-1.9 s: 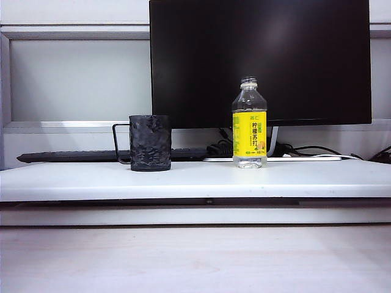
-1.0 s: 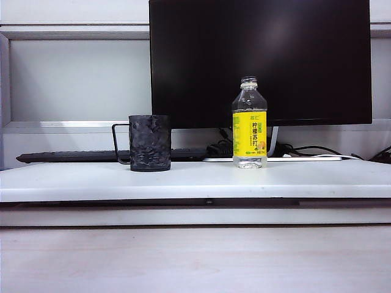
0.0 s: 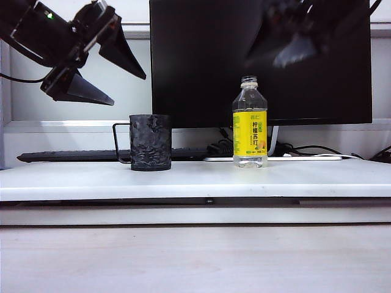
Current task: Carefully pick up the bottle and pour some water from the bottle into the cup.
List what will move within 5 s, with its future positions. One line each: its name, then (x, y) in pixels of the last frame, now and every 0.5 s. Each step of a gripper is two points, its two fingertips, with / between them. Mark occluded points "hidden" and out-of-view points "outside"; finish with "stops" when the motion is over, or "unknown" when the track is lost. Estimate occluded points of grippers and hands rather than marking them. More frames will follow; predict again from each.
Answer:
clear bottle with yellow label: (249, 125) (249, 124) (248, 124) (248, 124) (248, 124) (248, 124) (247, 125) (248, 103) (237, 93) (223, 83) (202, 93)
robot's left gripper: (112, 100)/(145, 74) (114, 102)/(146, 78) (112, 106)/(144, 83) (111, 109)/(143, 85) (109, 112)/(142, 88) (109, 112)/(142, 88) (108, 114)/(142, 90) (106, 115)/(140, 93) (106, 115)/(139, 94) (104, 119)/(138, 97) (113, 99)/(145, 72)
robot's right gripper: (249, 57)/(277, 63) (245, 103)/(275, 103) (238, 129)/(268, 128) (237, 125)/(267, 123) (234, 137)/(263, 133) (239, 132)/(260, 129) (245, 132)/(255, 130) (247, 119)/(257, 118) (232, 101)/(240, 97) (226, 90)/(232, 82) (206, 99)/(210, 87)

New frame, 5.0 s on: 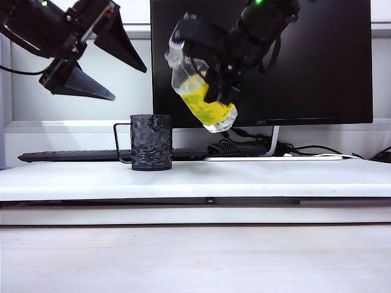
clear bottle with yellow label: (200, 93) (186, 85) (191, 112) (184, 100) (178, 94) (188, 99) (185, 99) (184, 100) stops
robot's left gripper: (113, 98)/(145, 70) (120, 83)/(148, 52) (121, 80)/(148, 50) (120, 81)/(148, 52) (120, 82)/(148, 52) (119, 85)/(147, 56) stops
robot's right gripper: (206, 100)/(210, 88) (191, 88)/(195, 77) (199, 119)/(200, 106) (193, 105)/(192, 89) (185, 99)/(182, 84) (195, 102)/(193, 87) (192, 105)/(189, 90) (191, 106)/(187, 91) (189, 106)/(185, 90) (188, 105)/(184, 90) (186, 104)/(183, 90)

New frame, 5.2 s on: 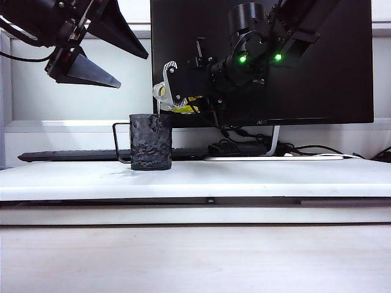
clear bottle with yellow label: (181, 98) (181, 96) (181, 94) (181, 92) (181, 90) (181, 93) (182, 88) (189, 73) (217, 36) (260, 1) hidden
robot's left gripper: (119, 85)/(147, 56) (119, 85)/(147, 56) (119, 85)/(147, 56) (119, 85)/(147, 56) (119, 85)/(147, 56) (119, 85)/(146, 57) (119, 85)/(146, 57) (120, 83)/(147, 55) (116, 58)/(145, 30) outside outside
robot's right gripper: (186, 104)/(183, 90) (186, 103)/(183, 89) (187, 100)/(184, 86) (187, 99)/(184, 86) (187, 100)/(183, 86) (187, 100)/(183, 86) (185, 95)/(185, 82) (193, 83)/(201, 75) (211, 35)/(221, 34) outside outside

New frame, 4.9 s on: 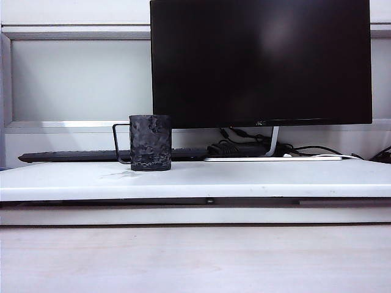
clear bottle with yellow label: hidden (321, 59) (311, 95) (312, 112) (313, 122) (309, 123) stops
robot's left gripper: outside outside (13, 13)/(15, 13) (13, 12)/(15, 11) (12, 16)/(15, 15) (12, 18)/(15, 17) (12, 18)/(15, 17) (12, 18)/(15, 17) (10, 3)/(12, 3) outside outside
robot's right gripper: outside (323, 48)/(335, 47) (294, 110)/(304, 109) (310, 120)/(321, 118) (312, 130)/(322, 129) (309, 133)/(319, 132) (303, 133)/(324, 130) (296, 148)/(338, 141) (297, 109)/(341, 103) outside outside

